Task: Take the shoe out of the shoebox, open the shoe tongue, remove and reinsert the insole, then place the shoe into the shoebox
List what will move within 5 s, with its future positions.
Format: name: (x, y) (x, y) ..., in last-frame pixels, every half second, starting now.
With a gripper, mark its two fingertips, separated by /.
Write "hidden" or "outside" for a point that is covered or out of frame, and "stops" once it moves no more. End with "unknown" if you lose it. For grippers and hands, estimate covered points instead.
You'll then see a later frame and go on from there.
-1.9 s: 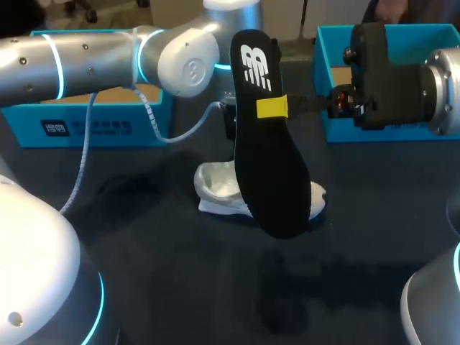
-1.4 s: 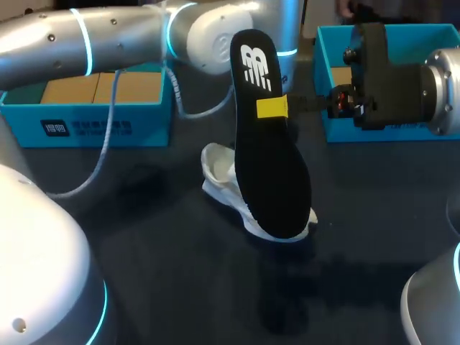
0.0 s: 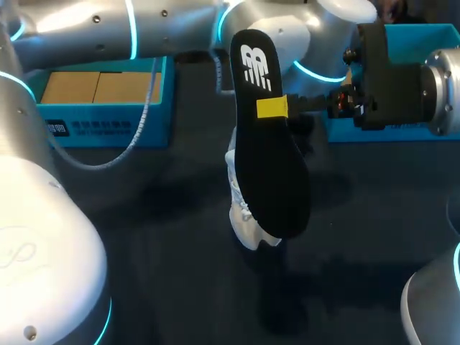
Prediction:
white and beige sneaker: (254, 188) (255, 193) (255, 199) stops
black and blue insole: (269, 137) (269, 137) (269, 137) (269, 137) (269, 137) (275, 127) (296, 106) (317, 98) (324, 100) (327, 101) (328, 102)
robot's left gripper: (264, 176)/(263, 176) (267, 184)/(266, 184) (264, 193)/(262, 192) (279, 188)/(255, 180) (293, 156)/(257, 151) (303, 114)/(263, 117) (304, 91)/(262, 102) (297, 54)/(257, 75) (281, 36)/(247, 62) (276, 35)/(247, 64) (269, 31)/(250, 66)
robot's right gripper: (257, 111)/(257, 111) (257, 111)/(257, 111) (257, 111)/(257, 111) (257, 111)/(257, 111) (257, 111)/(257, 111) (262, 100)/(262, 100) (292, 77)/(292, 77) (326, 61)/(325, 62) stops

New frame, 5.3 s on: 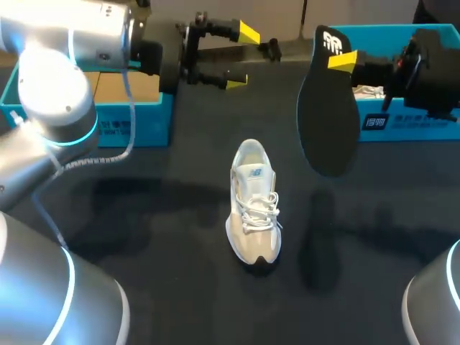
black and blue insole: (328, 102) (323, 95) (318, 92) (313, 87) (301, 89) (289, 91) (281, 91) (274, 90) (268, 90) (263, 92) (262, 93)
robot's left gripper: (258, 42)/(247, 78) (256, 52)/(250, 88) (259, 49)/(254, 86) (263, 58)/(259, 93) (269, 65)/(266, 99) (273, 67)/(271, 100) (276, 75)/(275, 90) (280, 83)/(280, 85) (271, 82)/(271, 84) (265, 85)/(265, 87) (265, 85)/(265, 87)
robot's right gripper: (328, 66)/(328, 67) (330, 58)/(330, 59) (326, 60)/(326, 61) (318, 52)/(318, 53) (295, 54)/(295, 55) (284, 62)/(284, 63) (276, 59)/(276, 60) (274, 61)/(274, 62) (282, 65)/(284, 87) (296, 67)/(294, 100) (321, 78)/(317, 109)

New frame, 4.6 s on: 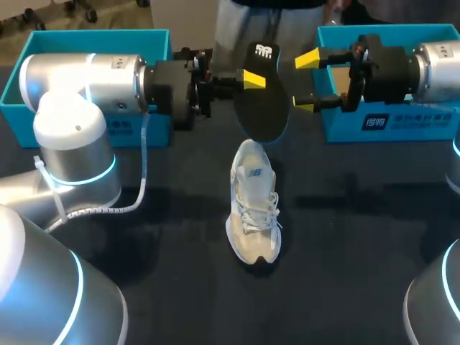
black and blue insole: (262, 93) (262, 93) (262, 95) (264, 88) (265, 81) (265, 78) (260, 93) (257, 98) (257, 102) stops
robot's right gripper: (295, 67)/(294, 100) (329, 77)/(324, 108) (335, 75)/(328, 107) (335, 75)/(329, 107) (335, 75)/(328, 107) (335, 75)/(328, 107) (335, 75)/(329, 107) (335, 75)/(328, 107) (335, 75)/(328, 107) (315, 80)/(320, 113) (305, 71)/(321, 104)

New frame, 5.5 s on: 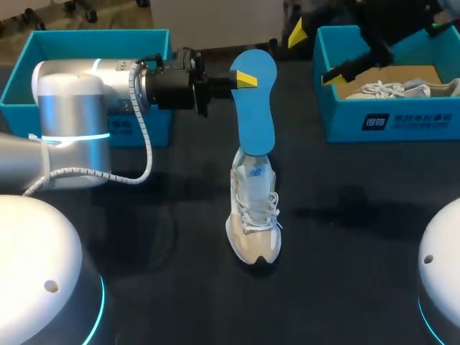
robot's right gripper: (290, 47)/(320, 80) (283, 48)/(323, 72) (259, 48)/(306, 60) (247, 51)/(297, 56) (235, 56)/(285, 59) (238, 65)/(287, 64) (224, 71)/(273, 70) (224, 65)/(274, 62) (220, 61)/(270, 60) (238, 55)/(286, 58) (264, 48)/(308, 57)

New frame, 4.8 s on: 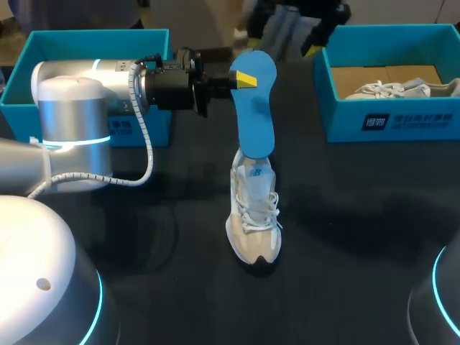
black and blue insole: (254, 103) (254, 103) (254, 103) (254, 103) (254, 103) (253, 100) (248, 82) (243, 63) (242, 50) (239, 50) (236, 51)
robot's left gripper: (256, 85)/(256, 83) (256, 85)/(256, 83) (256, 85)/(256, 83) (256, 85)/(256, 83) (256, 85)/(256, 83) (256, 85)/(256, 83) (249, 76)/(249, 75) (246, 62)/(246, 62) (245, 54)/(245, 56) (243, 55)/(243, 57) (241, 55)/(241, 58)
robot's right gripper: (254, 49)/(300, 55) (274, 46)/(313, 60) (288, 59)/(317, 81) (301, 67)/(315, 93) (310, 73)/(314, 102) stops

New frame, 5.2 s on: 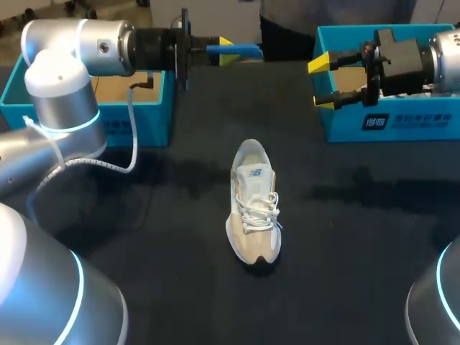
black and blue insole: (235, 51) (239, 62) (246, 64) (251, 70) (262, 71) (270, 73) (277, 75) (280, 75) (281, 77) (283, 76) (290, 70)
robot's left gripper: (240, 51)/(240, 53) (244, 58)/(244, 60) (248, 64)/(248, 66) (252, 69)/(252, 71) (266, 70)/(266, 72) (275, 74)/(275, 75) (279, 73)/(279, 75) (283, 74)/(283, 76) (282, 75)/(282, 77) (273, 62)/(273, 81) (240, 52)/(236, 92)
robot's right gripper: (308, 71)/(314, 100) (309, 72)/(314, 100) (309, 72)/(314, 100) (309, 72)/(314, 101) (295, 74)/(297, 104) (280, 72)/(282, 103) (276, 77)/(277, 101) (275, 87)/(276, 99) (273, 89)/(273, 91) (275, 88)/(275, 90) (280, 88)/(280, 88)

